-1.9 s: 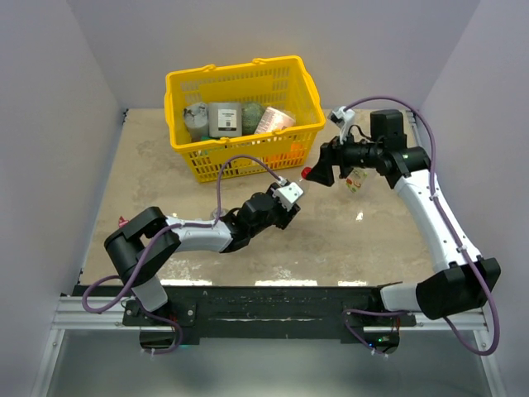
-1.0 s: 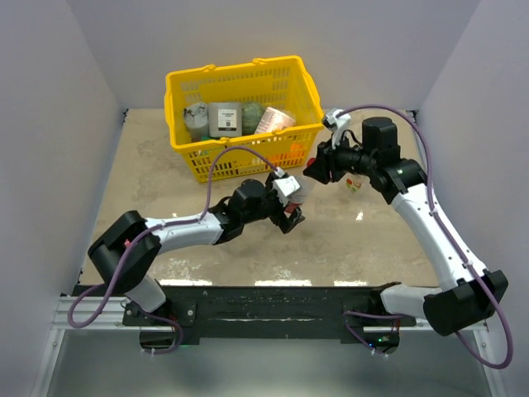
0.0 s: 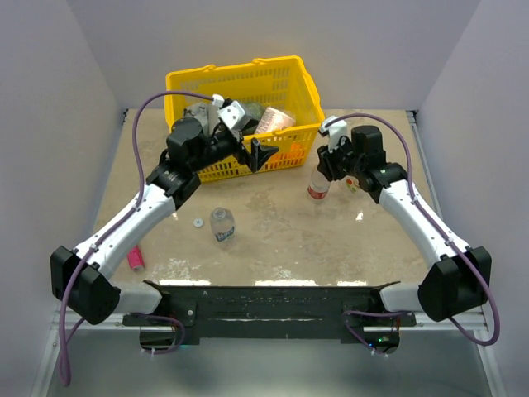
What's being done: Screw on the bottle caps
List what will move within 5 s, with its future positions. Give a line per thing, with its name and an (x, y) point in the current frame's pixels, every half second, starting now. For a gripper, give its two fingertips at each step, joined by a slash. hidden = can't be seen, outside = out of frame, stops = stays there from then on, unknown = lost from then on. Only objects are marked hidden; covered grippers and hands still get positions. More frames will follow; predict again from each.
clear bottle with blue label: (222, 225) (222, 225) (222, 225) (222, 225) (222, 225) (223, 224) (245, 195) (239, 183) (234, 184) (225, 177) (142, 133)
robot's left gripper: (258, 122)/(278, 147) (253, 122)/(274, 146) (253, 124)/(273, 147) (174, 104)/(204, 114) (134, 128)/(169, 133) (135, 136)/(170, 141) (182, 169)/(204, 191) (221, 182)/(235, 208) (242, 183)/(251, 211) (242, 190)/(249, 206) (155, 143)/(177, 149)
robot's right gripper: (320, 168)/(327, 162) (317, 170)/(332, 159) (314, 171)/(337, 155) (276, 159)/(295, 133) (216, 225)/(221, 197) (213, 217)/(216, 207) (233, 184)/(235, 177) (230, 164)/(231, 156) (225, 169)/(225, 161) (224, 169)/(227, 151) (218, 175)/(225, 156)

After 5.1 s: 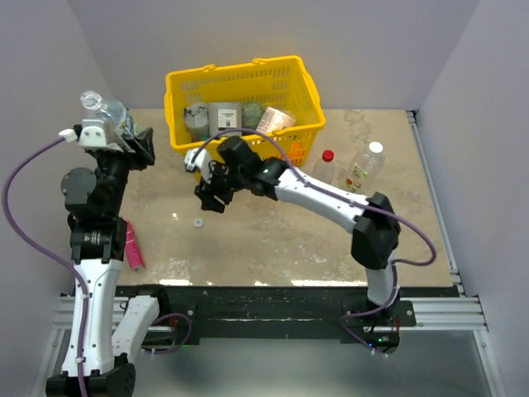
clear bottle with blue label: (111, 117) (104, 115) (107, 115) (111, 116) (117, 117) (125, 118) (204, 163) (237, 199) (238, 203) stops
small white bottle cap: (198, 222) (198, 222) hidden hidden hidden hidden (247, 171) hidden hidden hidden hidden
robot's left gripper: (126, 127)/(151, 128) (118, 124)/(143, 124) (124, 127)/(148, 127) (127, 130)/(151, 129) (132, 131)/(155, 131) (142, 134)/(164, 135) (213, 171)/(223, 188) (246, 200)/(249, 220) (247, 200)/(250, 221) (246, 199)/(248, 220) (243, 199)/(248, 219)
robot's right gripper: (204, 206)/(208, 189) (202, 223)/(205, 206) (195, 231)/(197, 214) (195, 228)/(197, 214) (195, 227)/(196, 214) (197, 224)/(198, 217) (245, 178)/(245, 167) (255, 197)/(253, 186) (257, 203)/(254, 192) (254, 199)/(250, 189) (252, 200)/(249, 190)

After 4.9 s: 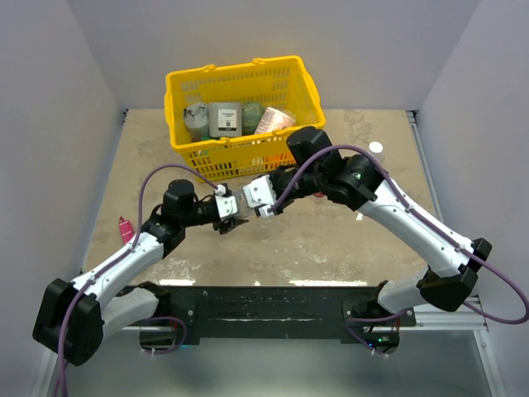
clear bottle with blue label: (236, 206) (234, 197) (230, 189) (229, 189) (228, 193) (236, 201) (241, 208) (241, 211) (238, 207) (234, 201) (233, 193)
small white bottle cap: hidden hidden hidden hidden hidden (244, 189) (251, 198) hidden hidden hidden hidden
robot's left gripper: (243, 199)/(248, 219) (234, 189)/(242, 208) (226, 181)/(238, 198) (223, 184)/(237, 198) (228, 193)/(243, 206) (237, 198)/(248, 214) (246, 206)/(252, 226) (247, 207)/(251, 227) (246, 207)/(250, 227) (229, 194)/(240, 210) (219, 188)/(233, 202)
robot's right gripper: (253, 200)/(249, 190) (247, 193)/(245, 183) (239, 177)/(242, 169) (231, 169)/(236, 163) (227, 178)/(238, 162) (239, 187)/(241, 158) (274, 214)/(259, 193) (267, 218)/(251, 202) (259, 214)/(251, 207) (247, 188)/(247, 180) (238, 179)/(246, 169)

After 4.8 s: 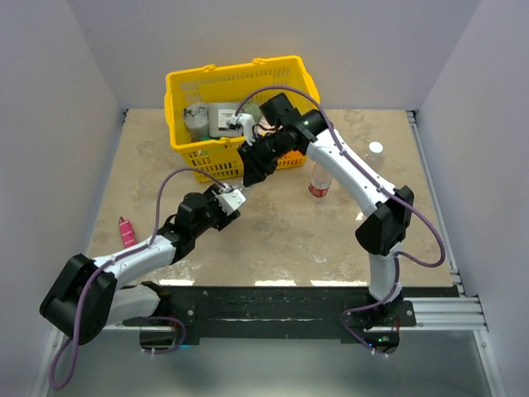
clear bottle with blue label: (231, 196) (236, 195) (240, 204) (238, 190) (234, 181) (238, 187) (243, 198) (244, 199) (242, 195) (238, 184) (238, 178)
small white bottle cap: hidden (247, 178) hidden (251, 174) (248, 170) (252, 176) hidden (258, 194) hidden hidden (253, 167)
robot's left gripper: (218, 193)/(231, 208) (235, 200)/(245, 216) (248, 199)/(252, 219) (247, 195)/(252, 215) (214, 174)/(226, 189) (219, 176)/(231, 193) (244, 195)/(249, 214) (246, 194)/(250, 214) (246, 194)/(249, 214) (218, 174)/(231, 189) (217, 168)/(231, 184)
robot's right gripper: (244, 185)/(248, 180) (273, 189)/(273, 170) (267, 206)/(257, 190) (264, 201)/(258, 192) (251, 179)/(255, 175) (269, 174)/(271, 145) (269, 205)/(256, 183) (265, 200)/(259, 190) (262, 196)/(261, 194) (252, 168)/(254, 164) (250, 158)/(255, 150)

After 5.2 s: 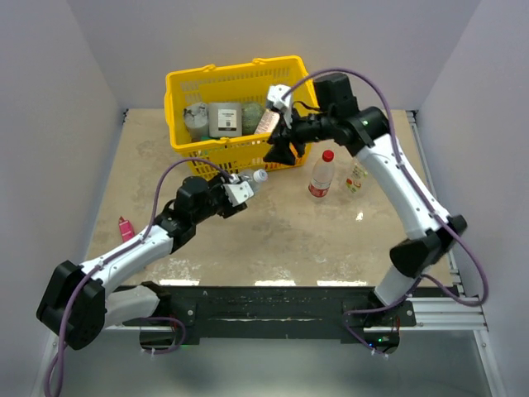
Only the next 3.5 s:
clear bottle with blue label: (246, 184) (250, 199) (249, 199) (243, 182) (244, 176) (261, 177) (270, 190) (268, 191)
small white bottle cap: (260, 175) (267, 191) hidden (255, 169) hidden hidden hidden hidden
robot's left gripper: (232, 179)/(242, 197) (246, 194)/(251, 214) (248, 194)/(252, 214) (235, 183)/(245, 201) (225, 176)/(246, 197) (207, 194)/(229, 213) stops
robot's right gripper: (264, 160)/(267, 143) (274, 202)/(266, 183) (271, 199)/(265, 187) (255, 179)/(257, 171) (252, 168)/(256, 162) (265, 170)/(269, 163) (271, 181)/(275, 174) (264, 190)/(278, 166)

